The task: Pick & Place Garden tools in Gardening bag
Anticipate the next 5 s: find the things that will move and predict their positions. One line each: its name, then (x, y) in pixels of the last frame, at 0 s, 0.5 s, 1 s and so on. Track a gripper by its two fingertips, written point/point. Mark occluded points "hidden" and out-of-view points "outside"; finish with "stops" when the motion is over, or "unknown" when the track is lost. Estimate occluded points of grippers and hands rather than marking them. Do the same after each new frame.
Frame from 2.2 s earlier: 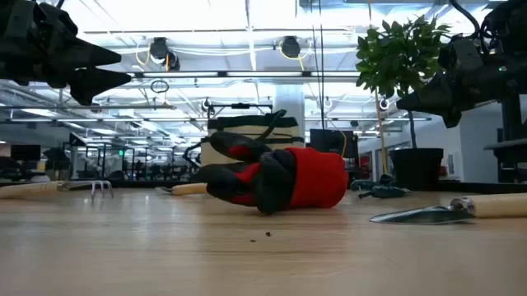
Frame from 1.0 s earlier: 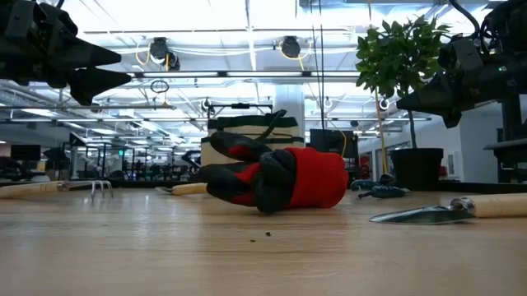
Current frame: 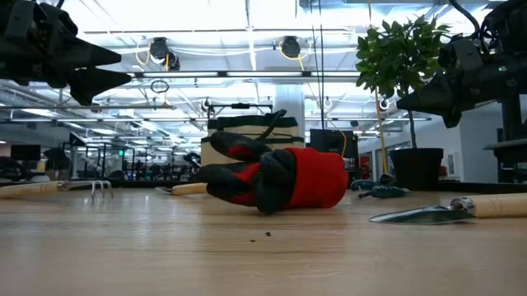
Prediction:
robot's left gripper: (130, 78)/(119, 59) (130, 78)/(119, 59) (130, 78)/(119, 59) (130, 78)/(119, 59) (132, 78)/(125, 64) (132, 76)/(125, 59) (132, 70)/(125, 51) (131, 35)/(118, 8) (109, 1)/outside outside outside
robot's right gripper: (398, 110)/(398, 110) (398, 110)/(398, 110) (398, 110)/(398, 110) (397, 104)/(397, 104) (395, 97)/(395, 97) (395, 94)/(395, 94) (394, 64)/(394, 64) (395, 72)/(395, 72) (395, 72)/(395, 72) (395, 74)/(395, 74) (395, 78)/(395, 78)

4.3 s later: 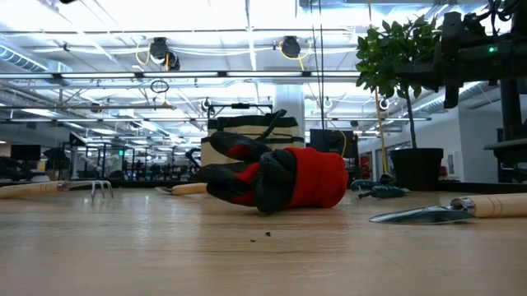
green spray bottle: hidden hidden hidden hidden hidden hidden hidden hidden (84, 59) (141, 74) (198, 88)
robot's left gripper: outside outside outside outside outside outside outside outside outside outside (237, 49)/(239, 49)

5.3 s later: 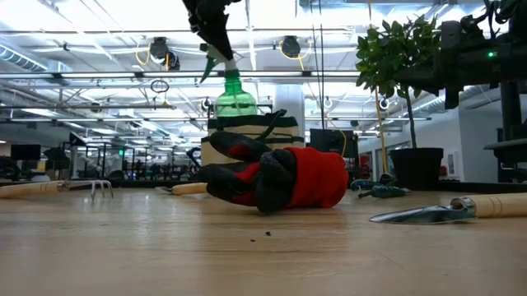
green spray bottle: (232, 97) (230, 101) (228, 104) (226, 108) (226, 108) (227, 122) (225, 137) (222, 145) stops
robot's left gripper: (228, 58)/(229, 58) (230, 67)/(230, 66) (226, 69)/(227, 68) (225, 69)/(226, 69) (224, 70)/(225, 69) (227, 85)/(229, 84) (226, 99)/(229, 98) (224, 97)/(228, 96) (211, 68)/(214, 65) (201, 54)/(204, 49) (200, 32)/(202, 22)
robot's right gripper: (394, 78)/(394, 78) (394, 78)/(394, 78) (394, 78)/(394, 78) (394, 78)/(394, 78) (394, 78)/(394, 78) (394, 78)/(394, 78) (394, 78)/(394, 78) (394, 78)/(394, 78) (394, 66)/(394, 67) (390, 47)/(390, 47) (378, 15)/(378, 16)

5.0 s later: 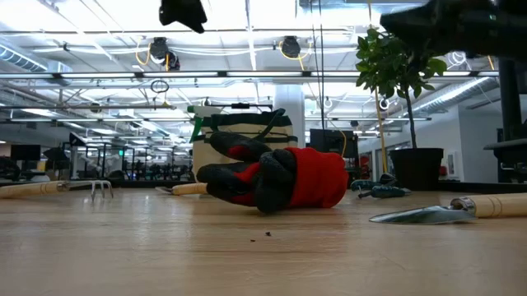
red and black gloves: (274, 174) (274, 174) (274, 174) (274, 174) (273, 175) (273, 176) (271, 161) (258, 101) (244, 80) (234, 66) (237, 81)
robot's left gripper: (200, 32)/(202, 22) (169, 21)/(166, 5) (129, 32)/(121, 15) (122, 36)/(114, 18) (126, 30)/(118, 12) (126, 31)/(119, 13) (126, 32)/(119, 14) (125, 33)/(118, 15) (130, 36)/(125, 20) stops
robot's right gripper: (378, 15)/(378, 16) outside outside (301, 71)/(290, 77) (308, 127)/(289, 123) (299, 171)/(278, 165) (287, 173)/(281, 173) (255, 52)/(254, 55) (241, 24)/(242, 27) (238, 64)/(240, 66) (238, 76)/(242, 79)

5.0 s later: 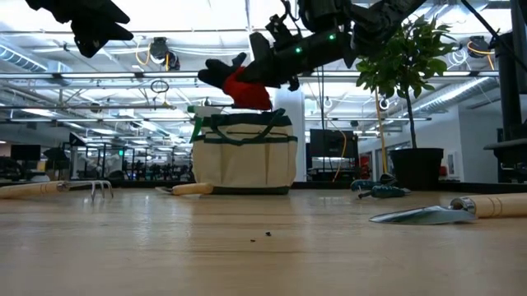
robot's right gripper: (238, 76)/(242, 79) (239, 79)/(247, 83) (237, 78)/(248, 84) (236, 72)/(248, 79) (251, 54)/(260, 62) (311, 77)/(312, 82) (356, 125)/(348, 123) (359, 158)/(348, 151) (367, 178)/(354, 171) (365, 193)/(352, 185) (362, 202)/(352, 195)

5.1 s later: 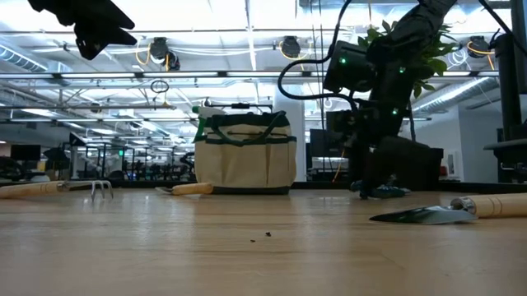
dark green pruning shears: (380, 189) (356, 132) (333, 74) (316, 27) (303, 6) (283, 15) (270, 49) (268, 80) (268, 97) (268, 108) (268, 118)
robot's left gripper: (137, 44)/(134, 30) (142, 59)/(140, 47) (143, 61)/(141, 49) (143, 61)/(141, 49) (143, 60)/(140, 48) (139, 37)/(134, 24) stops
robot's right gripper: (362, 202)/(353, 196) (353, 185)/(351, 184) (315, 99)/(315, 102) (289, 13)/(288, 19) outside outside (265, 37)/(267, 40) (261, 73)/(263, 74) (261, 80)/(263, 81) (262, 88)/(264, 89) (264, 92)/(266, 93)

